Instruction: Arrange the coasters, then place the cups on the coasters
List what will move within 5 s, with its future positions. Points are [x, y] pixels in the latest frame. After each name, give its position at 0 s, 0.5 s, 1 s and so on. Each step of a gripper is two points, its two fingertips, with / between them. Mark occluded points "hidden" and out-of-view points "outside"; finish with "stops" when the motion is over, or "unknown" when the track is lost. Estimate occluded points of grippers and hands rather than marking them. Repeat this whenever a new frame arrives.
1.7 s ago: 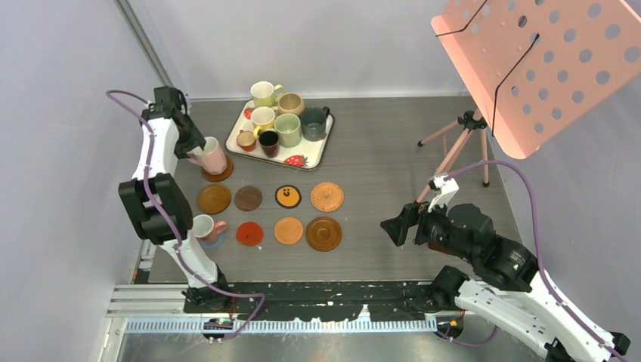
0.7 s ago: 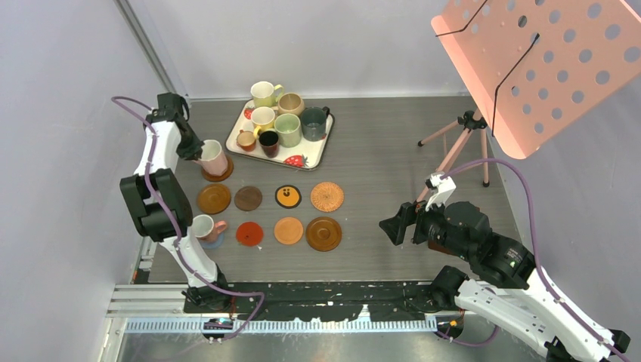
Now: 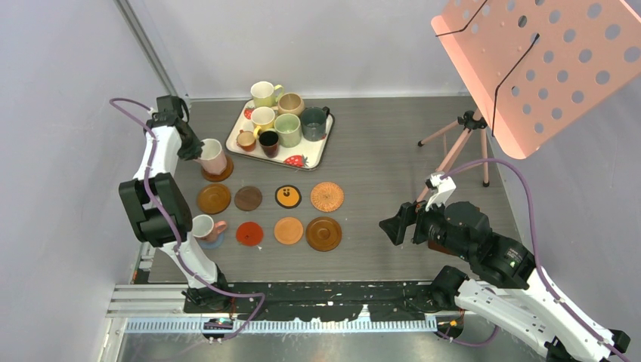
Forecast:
robot's left gripper: [196, 156]/[197, 155] [196, 153]/[197, 153] [196, 155]/[197, 154] [194, 156]/[197, 154] [186, 148]/[197, 141] [229, 135]/[239, 130] [266, 116]/[276, 114] [283, 114]/[292, 114] [290, 124]/[298, 124] [292, 125]/[301, 125] [294, 130]/[300, 130]

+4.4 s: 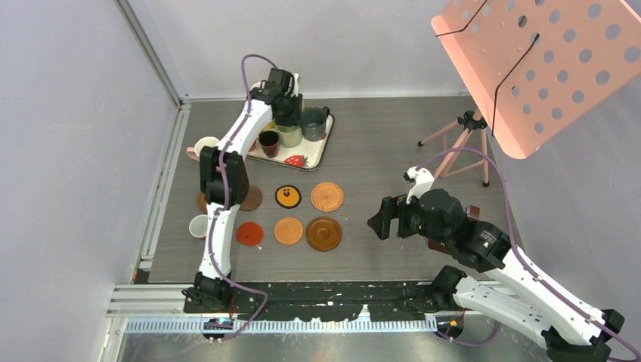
sage green mug: [288, 131] [288, 131] [288, 132] [285, 134] [282, 135] [282, 134] [279, 134] [255, 150] [228, 176] [214, 190] [211, 191]
dark brown glossy cup: [269, 143] [269, 143] [271, 144] [279, 147] [297, 151] [304, 151] stops
robot's left gripper: [292, 125]/[301, 125] [293, 130]/[301, 130] [294, 130]/[298, 130] [294, 128]/[295, 128] [293, 128]/[294, 128] [295, 123]/[296, 123] [290, 127]/[291, 127] [267, 139]/[268, 139] [231, 167]/[232, 166] [218, 180]/[219, 180] [215, 178]/[216, 177]

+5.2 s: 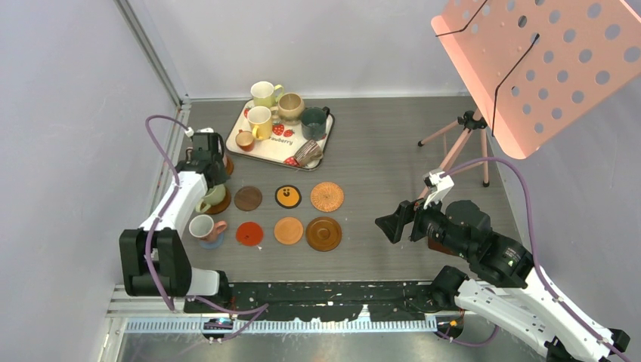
robot's left gripper: [216, 179]/[217, 179] [217, 182]/[218, 181] [211, 166]/[223, 162] [225, 177]/[249, 173] [246, 199]/[272, 202] [246, 199]/[273, 205] [245, 199]/[272, 204] [245, 199]/[272, 205] [244, 199]/[271, 205] [237, 197]/[266, 202] [232, 196]/[262, 201]
robot's right gripper: [376, 219]/[400, 210] [376, 219]/[400, 210] [373, 219]/[397, 210] [332, 191]/[358, 183] [315, 155]/[335, 152] [313, 144]/[326, 141] [306, 144]/[319, 140] [303, 146]/[314, 144] [306, 146]/[308, 146] stops

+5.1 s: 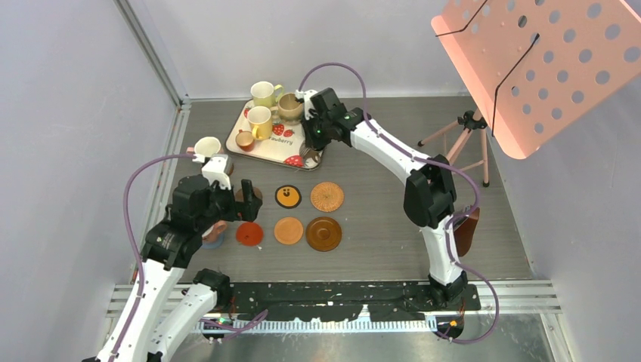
dark brown glossy cup: [309, 152] [311, 157] [303, 171] [289, 200] [287, 222] stops
robot's left gripper: [231, 196]/[261, 200] [220, 197]/[252, 199] [195, 186]/[230, 181] [178, 179]/[215, 173] [167, 181]/[206, 175] [166, 183]/[204, 176] [164, 182]/[203, 176] [172, 184]/[210, 180] [211, 177]/[242, 176] [228, 130]/[241, 125] [237, 140]/[242, 131]
robot's right gripper: [308, 145]/[309, 144] [306, 153]/[306, 153] [298, 164]/[299, 163] [282, 203]/[282, 202] [280, 220]/[281, 220] [281, 224]/[281, 223] [276, 228]/[279, 225] [278, 213]/[284, 207] [314, 180]/[330, 172] [340, 197]/[361, 184] [348, 203]/[368, 189]

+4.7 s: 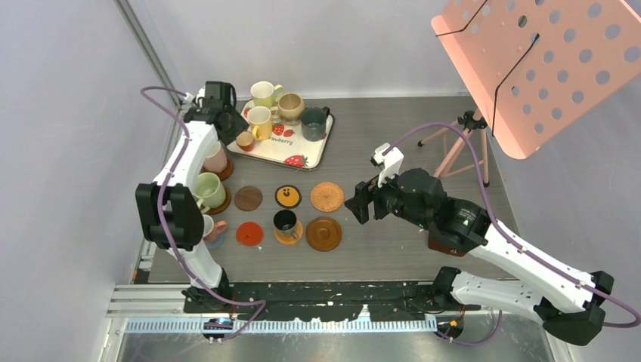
small orange cup: [245, 140] [245, 140] [245, 141] [245, 141] [246, 141] [248, 140] [247, 137] [244, 150] [247, 196] [246, 222] [247, 227]
robot's left gripper: [235, 137]/[244, 129] [240, 144]/[243, 136] [243, 151]/[246, 143] [241, 149]/[244, 140] [242, 148]/[244, 143] [243, 147]/[243, 145] [238, 141]/[238, 140] [235, 158]/[236, 157] [239, 206]/[239, 205] [236, 231]/[237, 230] [238, 235]/[239, 234]
robot's right gripper: [346, 202]/[367, 188] [349, 204]/[369, 189] [350, 203]/[371, 187] [350, 202]/[371, 187] [350, 202]/[372, 187] [351, 202]/[372, 187] [352, 202]/[374, 187] [356, 208]/[378, 194] [364, 212]/[386, 200] stops

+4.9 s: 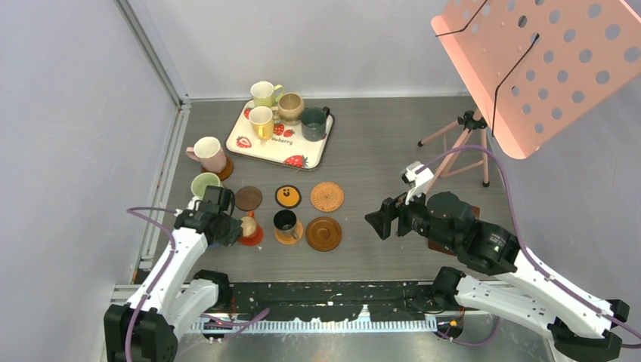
yellow mug: [261, 123] [261, 123] [261, 123] [261, 123] [261, 123] [261, 123] [262, 123] [263, 125] [260, 138] [255, 159] [249, 177]
robot's left gripper: [238, 235]/[239, 234] [235, 239]/[236, 237] [236, 239]/[238, 235] [225, 227]/[236, 209] [216, 163]/[231, 153] [233, 112]/[248, 107] [241, 116]/[251, 112] [250, 123]/[253, 121] [247, 120]/[248, 120] [237, 151]/[238, 151] [234, 174]/[234, 173]
robot's right gripper: [366, 215]/[388, 203] [367, 216]/[388, 204] [367, 216]/[388, 204] [363, 218]/[384, 206] [357, 217]/[378, 206] [353, 211]/[374, 199] [352, 211]/[374, 199] [351, 211]/[373, 199] [353, 210]/[375, 198] [361, 212]/[383, 201] [367, 213]/[389, 202]

